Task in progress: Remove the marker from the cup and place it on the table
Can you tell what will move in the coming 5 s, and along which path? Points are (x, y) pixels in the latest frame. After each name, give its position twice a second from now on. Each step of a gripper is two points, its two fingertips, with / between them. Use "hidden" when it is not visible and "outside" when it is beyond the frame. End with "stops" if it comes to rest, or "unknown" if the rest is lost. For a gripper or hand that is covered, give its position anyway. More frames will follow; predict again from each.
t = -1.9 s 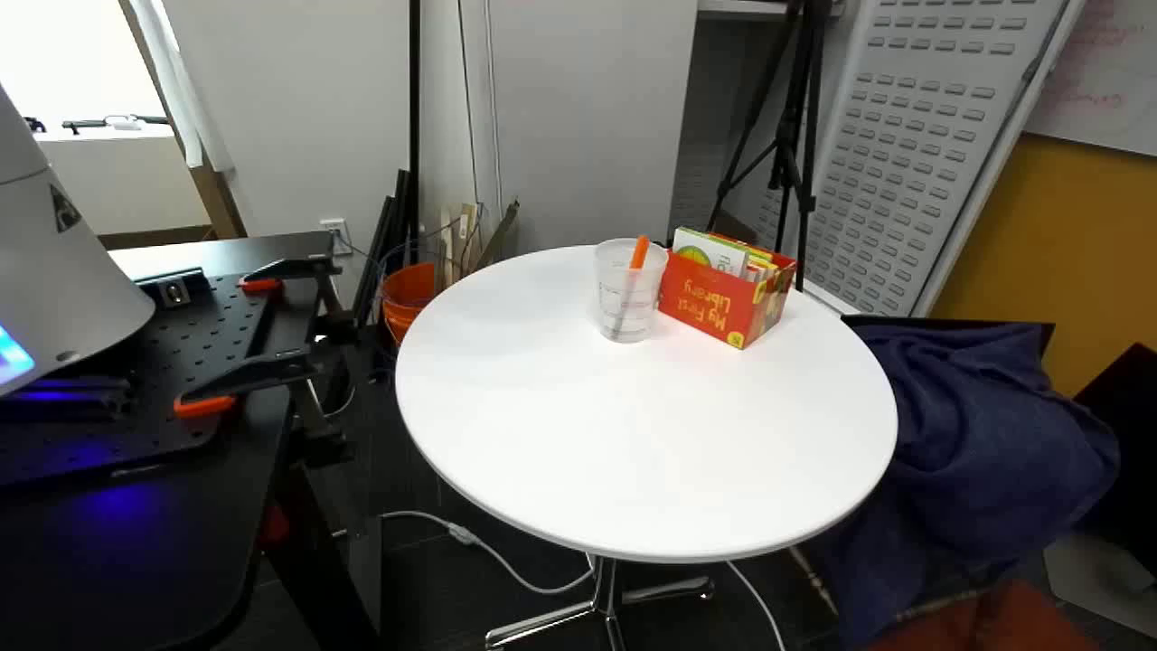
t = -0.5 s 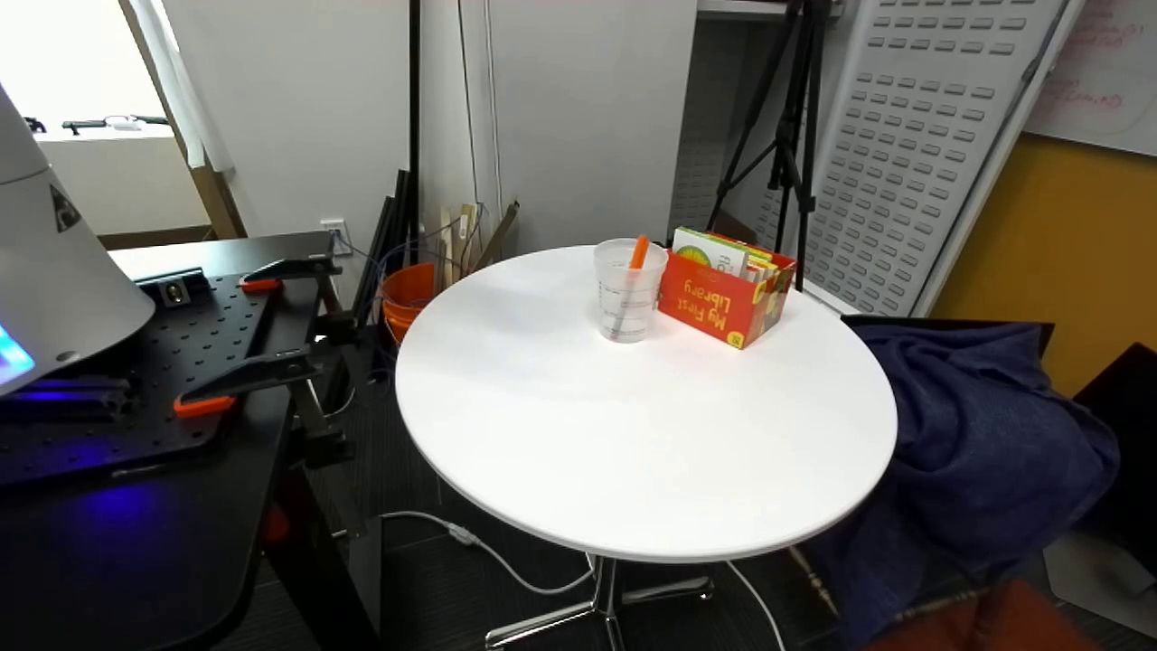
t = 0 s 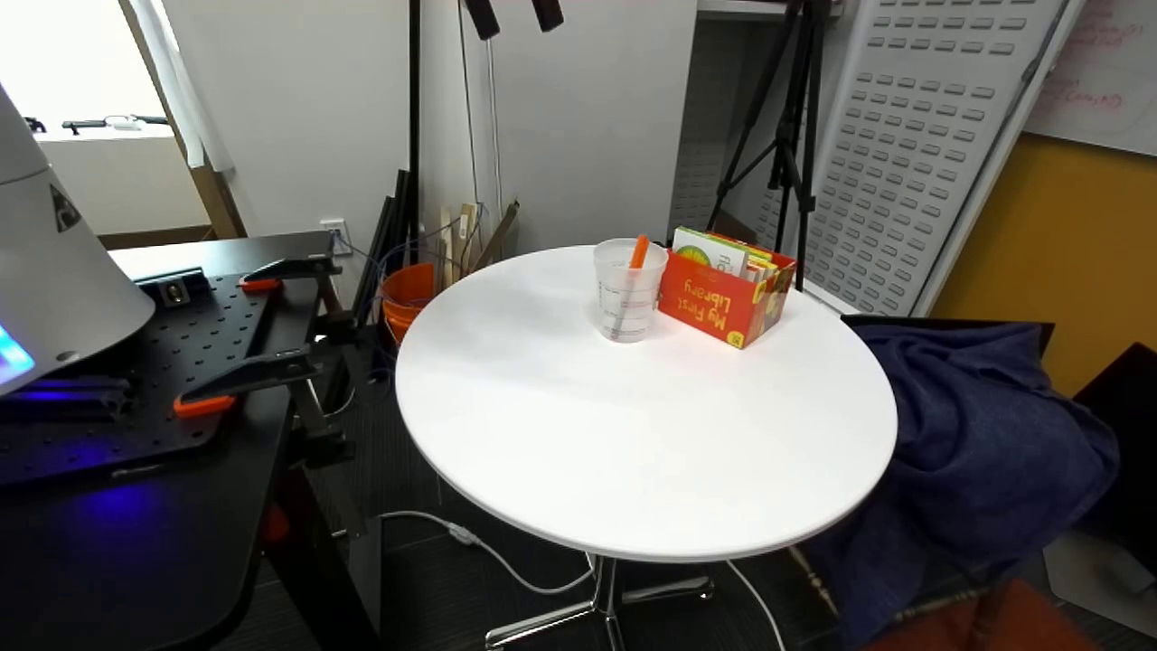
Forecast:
gripper: (555, 24)/(495, 34) (560, 97)/(503, 94) (576, 135)/(519, 132) (593, 145)/(534, 143) (606, 155)/(546, 153) (615, 150)/(556, 146) (634, 162)/(575, 156) (653, 209)/(595, 197) (665, 262)/(610, 244) (667, 274)/(626, 260) (676, 274)/(629, 258)

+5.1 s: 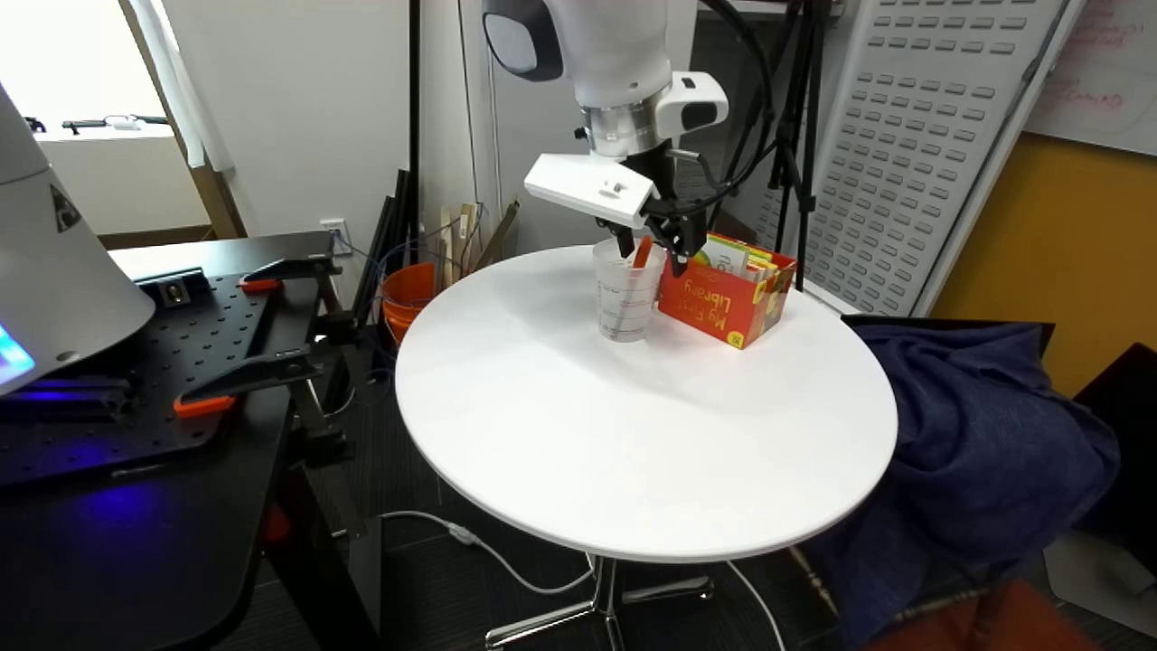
gripper: (678, 273)/(629, 257) (683, 266)/(636, 251) (669, 243)/(629, 230) (646, 239)/(615, 228) (641, 238)/(611, 228) (638, 246)/(609, 236) (646, 255)/(617, 245) (661, 265)/(632, 255) (655, 270)/(645, 266) (654, 269)/(644, 265) (654, 251)/(645, 247)

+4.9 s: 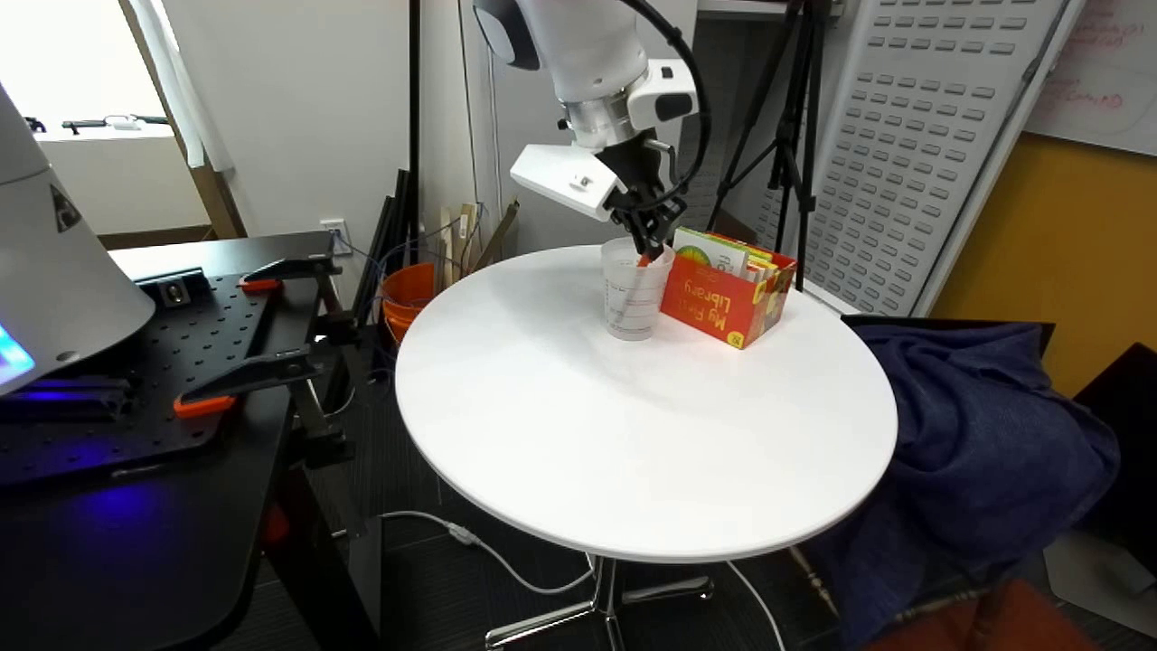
grey marker with orange cap: (636, 278) (641, 241) (651, 208) (678, 198) (669, 228) (657, 260) (649, 280) (642, 289) (631, 288) (626, 289) (627, 363)
gripper: (654, 258)/(645, 254) (654, 229)/(645, 226) (660, 188)/(651, 185) (687, 173)/(678, 170) (675, 210)/(666, 204) (671, 250)/(664, 242) (668, 272)/(661, 262) (668, 288)/(663, 277) (655, 286)/(651, 274) (652, 287)/(649, 275) (659, 305)/(651, 257)

